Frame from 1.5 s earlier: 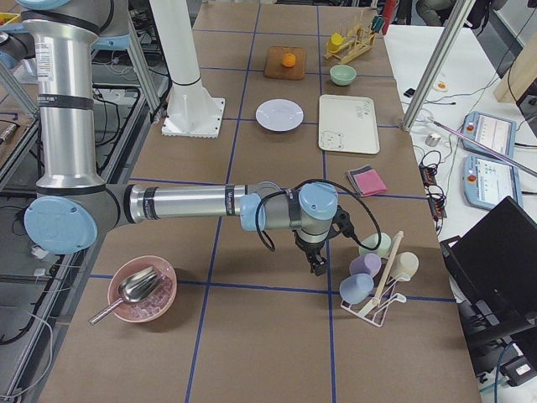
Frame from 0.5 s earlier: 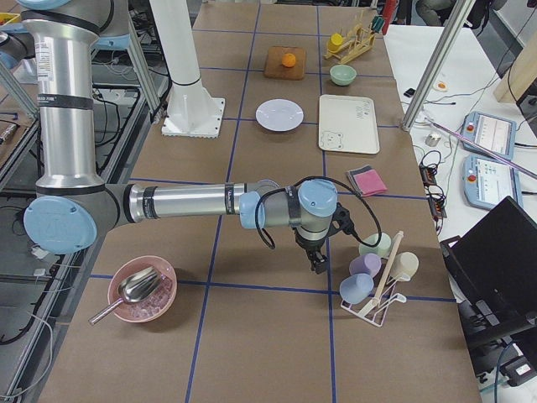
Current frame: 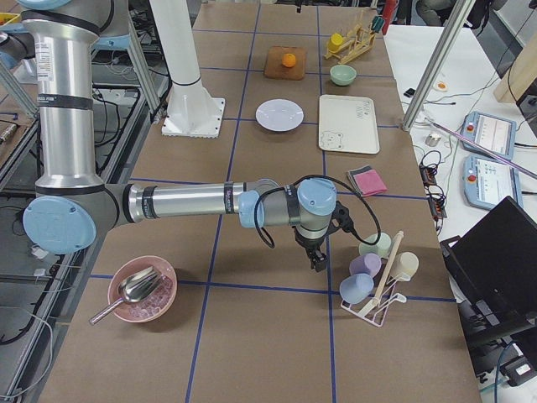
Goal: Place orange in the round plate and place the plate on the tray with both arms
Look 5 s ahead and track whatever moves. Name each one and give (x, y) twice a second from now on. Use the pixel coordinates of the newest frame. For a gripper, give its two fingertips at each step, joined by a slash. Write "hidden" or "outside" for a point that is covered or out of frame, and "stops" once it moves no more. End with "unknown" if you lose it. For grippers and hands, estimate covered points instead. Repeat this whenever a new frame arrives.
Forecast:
orange: (289, 60) (289, 60) (289, 60) (289, 60) (289, 60) (289, 60) (289, 60) (289, 60) (289, 61) (286, 69) (282, 84)
robot's left gripper: (305, 10)/(298, 17) (304, 30)/(297, 37) (297, 46)/(288, 53) (295, 52)/(286, 59) (295, 56)/(287, 63) (294, 58)/(285, 65) (294, 58)/(285, 65) (294, 60)/(285, 66) (292, 62)/(283, 68) (291, 68)/(285, 73) (281, 86)/(278, 93)
robot's right gripper: (299, 240)/(314, 266) (299, 240)/(314, 265) (298, 241)/(313, 266) (297, 240)/(312, 264) (297, 236)/(312, 260) (296, 236)/(312, 260) (296, 237)/(312, 261) (296, 237)/(311, 261) (294, 236)/(310, 259) (294, 233)/(310, 256) (295, 230)/(312, 253)

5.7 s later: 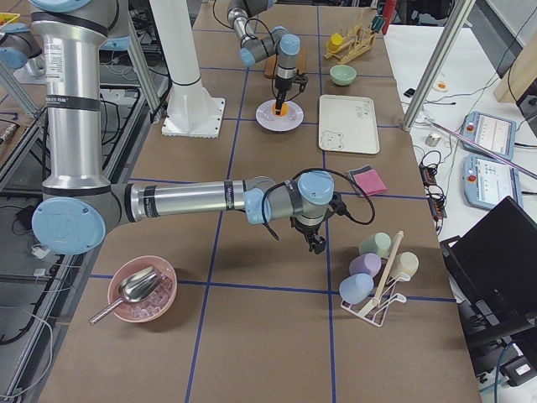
robot's left gripper: (281, 110)/(278, 118) (280, 115)/(277, 123) (286, 108)/(283, 119) (294, 79)/(289, 88) (304, 58)/(298, 66) stops
robot's right gripper: (295, 227)/(311, 249) (293, 225)/(310, 247) (293, 219)/(308, 241) (293, 188)/(301, 211) (292, 147)/(289, 168) (286, 121)/(278, 140) (276, 114)/(268, 131) (273, 120)/(266, 137) (274, 118)/(267, 135) (275, 119)/(270, 130) (275, 119)/(271, 128)

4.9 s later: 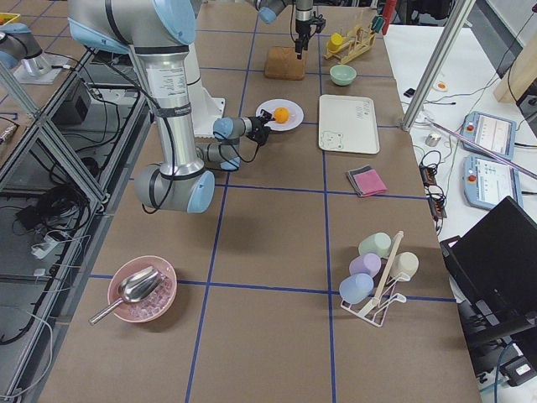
orange: (281, 115) (286, 112) (291, 109) (310, 104) (331, 99) (351, 96) (350, 104) (350, 112) (350, 119) stops
round white plate: (279, 115) (282, 112) (286, 109) (304, 104) (326, 99) (345, 95) (345, 103) (344, 111) (344, 118) stops
robot's right gripper: (275, 119)/(271, 129) (275, 120)/(272, 127) (278, 117)/(277, 118) (294, 103)/(294, 103) (324, 95)/(324, 95) (336, 102)/(336, 102) (336, 115)/(336, 116) (329, 120)/(329, 120) (330, 118)/(327, 122) (334, 115)/(328, 123) (335, 111)/(329, 120)

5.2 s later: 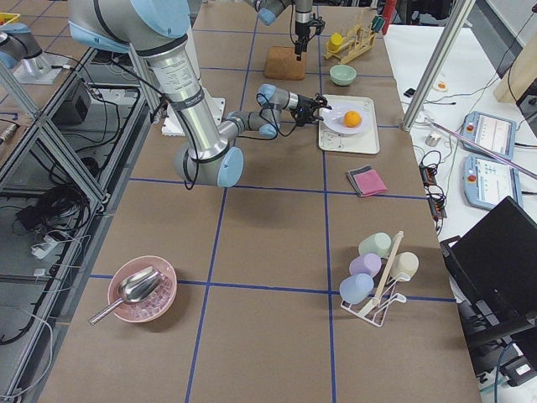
robot's left gripper: (304, 57)/(299, 65) (304, 57)/(299, 65) (305, 51)/(298, 59) (310, 35)/(301, 43) (314, 19)/(304, 27) (316, 10)/(306, 17) (317, 3)/(307, 10) (315, 4)/(306, 11) (313, 4)/(305, 11) (310, 7)/(302, 13) (309, 9)/(302, 14)
robot's right gripper: (331, 109)/(324, 119) (310, 106)/(300, 123) (299, 113)/(292, 133) (301, 145)/(300, 166) (298, 184)/(304, 204) (295, 235)/(308, 257) (284, 261)/(301, 284) (282, 262)/(297, 287) (276, 263)/(290, 289) (270, 263)/(283, 289) (270, 248)/(284, 274)

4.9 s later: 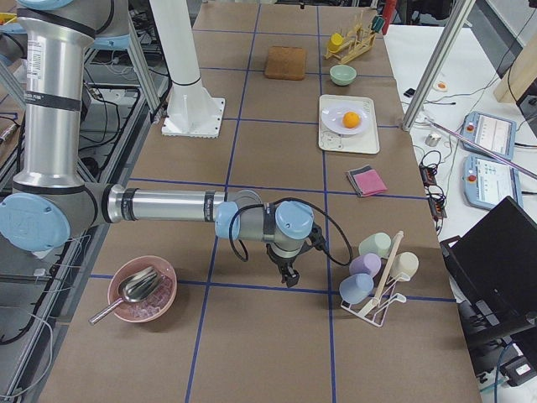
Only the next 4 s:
robot's left gripper: (309, 9)/(302, 14) (309, 7)/(302, 13) (310, 2)/(301, 7) (305, 0)/(300, 6) outside/(302, 6) outside/(302, 6) stops
robot's right gripper: (270, 254)/(284, 280) (267, 245)/(282, 272) (270, 249)/(281, 278) (280, 239)/(283, 269) (282, 238)/(284, 268) (283, 237)/(287, 267) stops

